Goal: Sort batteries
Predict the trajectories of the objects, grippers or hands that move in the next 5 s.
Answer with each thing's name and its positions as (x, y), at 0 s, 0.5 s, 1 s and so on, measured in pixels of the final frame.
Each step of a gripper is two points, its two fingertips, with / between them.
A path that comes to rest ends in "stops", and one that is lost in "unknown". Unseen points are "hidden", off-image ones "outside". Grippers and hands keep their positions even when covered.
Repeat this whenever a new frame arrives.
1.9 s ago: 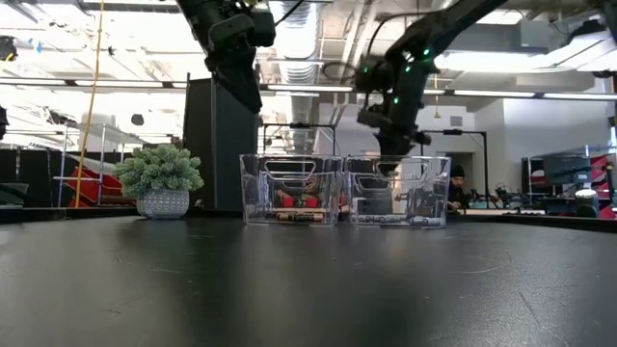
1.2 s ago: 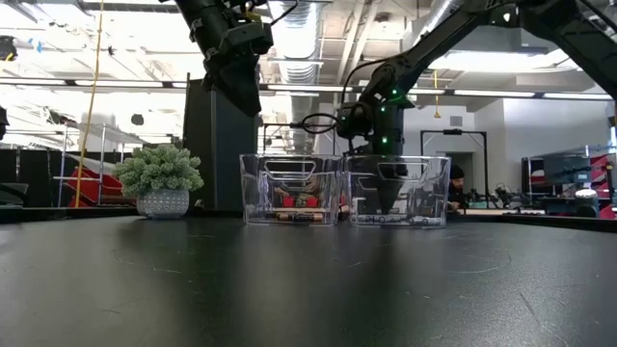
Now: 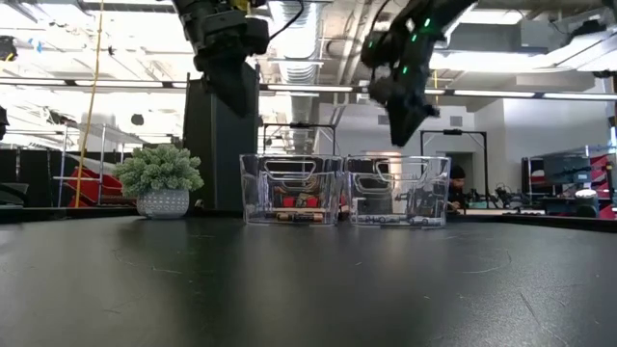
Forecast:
left gripper: (242, 118)/(248, 113) (242, 117)/(248, 112) (242, 116)/(248, 111) (242, 115)/(248, 110) (254, 108)/(259, 101) stops

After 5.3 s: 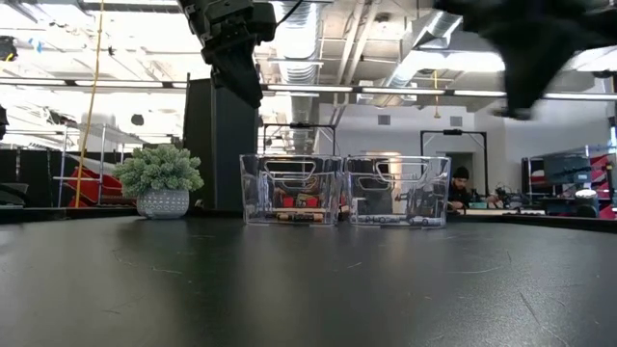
silver battery: (513, 114) (408, 114) (382, 154) (384, 193) (380, 214) stops
left gripper: (257, 108)/(262, 100) (257, 110)/(262, 103) (259, 114)/(265, 108) (259, 117)/(266, 110) (257, 118)/(266, 111) (257, 118)/(266, 111) (255, 120)/(263, 114) (248, 122)/(256, 117) (241, 124)/(250, 120) stops
right gripper: (509, 114)/(523, 116) (404, 113)/(413, 116) (379, 153)/(385, 155) (382, 192)/(387, 192) (378, 213)/(384, 213) (376, 213)/(386, 214) (381, 173)/(389, 173) (428, 125)/(438, 127) (524, 138)/(540, 140) outside outside

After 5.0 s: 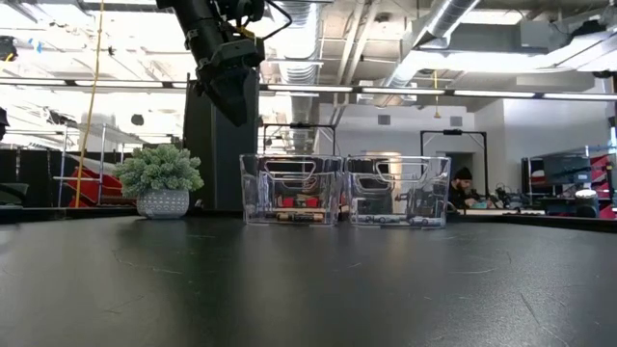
copper and black battery: hidden hidden hidden hidden hidden hidden hidden hidden hidden (355, 85) (319, 110)
left gripper: (239, 126)/(248, 121) (239, 126)/(248, 121) (240, 125)/(248, 121) (240, 125)/(249, 120) (240, 124)/(249, 120) (240, 124)/(249, 120) (240, 125)/(249, 120) (240, 125)/(249, 120) (241, 125)/(250, 120) (244, 124)/(253, 119) (248, 96)/(256, 90)
right gripper: outside outside outside outside outside outside outside outside outside (351, 82)/(360, 87) (315, 108)/(323, 112)

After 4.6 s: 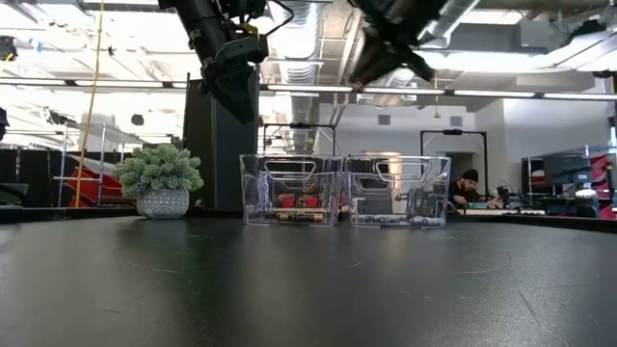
copper and black battery: (355, 85) (309, 117) (305, 168) (301, 208) (300, 211) (296, 216) (291, 217) stops
left gripper: (245, 123)/(254, 119) (249, 90)/(256, 83) (240, 84)/(247, 76) (232, 78)/(240, 70) (230, 76)/(239, 67) (228, 75)/(236, 67) (229, 75)/(237, 66) (234, 72)/(241, 64) (239, 67)/(246, 60) stops
right gripper: (351, 82)/(360, 87) (306, 115)/(313, 119) (300, 166)/(307, 169) (296, 207)/(303, 209) (295, 207)/(303, 210) (301, 191)/(309, 192) (338, 127)/(347, 130) (449, 120)/(460, 123) (600, 119)/(615, 123) outside outside

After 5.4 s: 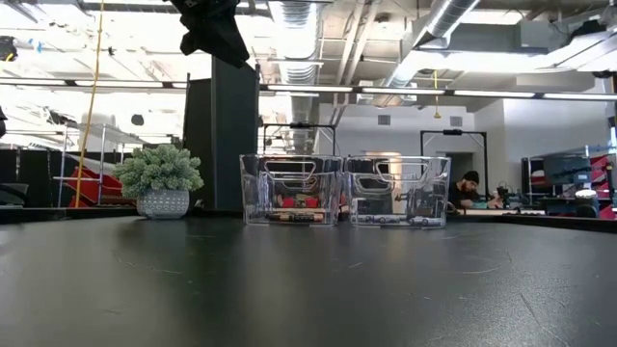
copper and black battery: hidden hidden hidden hidden hidden hidden hidden hidden hidden (358, 102) (335, 127)
right gripper: outside outside outside outside outside outside outside outside outside (351, 97)/(362, 102) (330, 124)/(339, 127)

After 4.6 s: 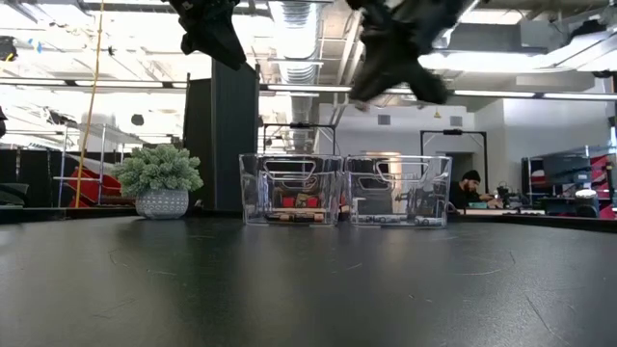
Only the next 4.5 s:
clear bin with copper batteries: (291, 190) (291, 190) (291, 190) (291, 190) (291, 190) (298, 190) (307, 190) stops
clear bin with silver batteries: (398, 192) (398, 192) (398, 192) (398, 192) (398, 192) (405, 192) (414, 192) stops
copper and black battery: (358, 102) (329, 134) (301, 165) (296, 199) (298, 213) (305, 216) (312, 217) stops
left gripper: (238, 70)/(246, 62) (240, 76)/(249, 67) (242, 81)/(253, 71) (243, 85)/(255, 75) (245, 87)/(256, 77) (240, 77)/(250, 69) (213, 62)/(229, 53) (138, 66)/(185, 41) (128, 99)/(167, 61) (125, 120)/(162, 81)
right gripper: (351, 97)/(362, 102) (324, 130)/(333, 134) (297, 163)/(305, 165) (293, 197)/(300, 198) (306, 203)/(314, 204) (316, 168)/(325, 169) (317, 116)/(325, 118) (309, 83)/(316, 89) (306, 89)/(314, 94) (313, 92)/(321, 97)

